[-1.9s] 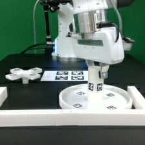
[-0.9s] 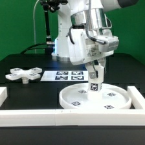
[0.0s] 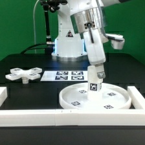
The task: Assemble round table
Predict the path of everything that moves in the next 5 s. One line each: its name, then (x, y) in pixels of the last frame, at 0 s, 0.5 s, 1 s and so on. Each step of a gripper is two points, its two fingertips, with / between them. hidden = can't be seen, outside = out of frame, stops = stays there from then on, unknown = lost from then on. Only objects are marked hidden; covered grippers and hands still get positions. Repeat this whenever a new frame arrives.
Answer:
gripper: (101, 72)/(102, 77) (94, 74)/(107, 77) (92, 74)/(113, 74) (87, 75)/(112, 72) (87, 75)/(109, 70) (89, 76)/(106, 70) (96, 78)/(104, 71) (98, 79)/(99, 72) (103, 82)/(95, 75) (100, 82)/(90, 76) (98, 81)/(91, 76)

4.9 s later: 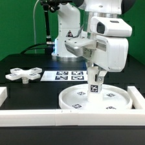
gripper: (98, 81)/(91, 76) (93, 80)/(93, 75) (91, 80)/(95, 76) (87, 80)/(99, 77) (88, 79)/(103, 78) (85, 78)/(107, 77) (73, 58)/(96, 56) (69, 57)/(92, 55) (48, 59)/(69, 57) (35, 61)/(56, 58) (14, 61)/(35, 60)

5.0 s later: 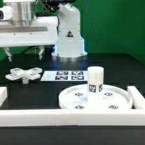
white cross-shaped table base: (24, 75) (24, 75) (24, 75) (24, 75) (24, 75) (24, 75) (24, 75) (24, 75) (24, 74) (25, 74) (29, 71)
gripper: (14, 61)/(35, 60) (16, 61)/(37, 61) (12, 64)/(33, 63) (12, 65)/(32, 64) (13, 68)/(33, 67) (14, 70)/(33, 69) (14, 71)/(33, 70) (14, 72)/(33, 71) (15, 75)/(34, 73) (18, 74)/(31, 73) (19, 74)/(32, 73)

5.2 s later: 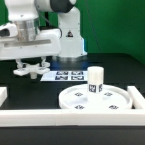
white cross-shaped table base: (32, 69) (54, 60) (68, 55) (74, 51) (82, 48) (93, 52) (94, 56) (95, 58) (97, 60) (96, 62) (95, 64)
gripper: (24, 71)/(38, 69) (53, 58)/(68, 57) (59, 56)/(74, 56) (70, 47)/(87, 45) (71, 46)/(89, 45) (82, 53)/(100, 51) (83, 55)/(101, 54) (87, 57)/(105, 55) (87, 59)/(104, 58) (86, 63)/(103, 61) (85, 65)/(102, 64)

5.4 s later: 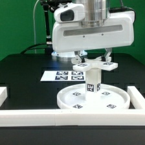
white cross-shaped table base: (94, 65) (93, 65) (92, 66) (94, 66) (97, 66) stops
gripper: (85, 65)/(102, 63) (83, 65)/(100, 64) (85, 65)/(99, 66) (91, 64)/(100, 67) (96, 64)/(98, 68) (100, 64)/(93, 68) (101, 65)/(91, 68) (101, 64)/(89, 69) (104, 55)/(93, 60) (102, 57)/(94, 62) (96, 56)/(106, 58)

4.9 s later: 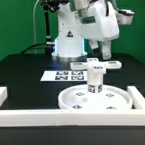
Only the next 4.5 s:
white cross-shaped table base: (96, 66) (96, 66) (96, 66) (96, 66) (96, 66) (96, 66) (95, 66) (95, 66) (94, 67) (92, 67)
gripper: (97, 55)/(106, 58) (91, 57)/(109, 57) (88, 57)/(114, 54) (88, 59)/(111, 54) (89, 61)/(105, 56) (87, 65)/(103, 59) (86, 68)/(103, 62) (89, 67)/(100, 64) (85, 67)/(102, 64) (85, 66)/(102, 66)

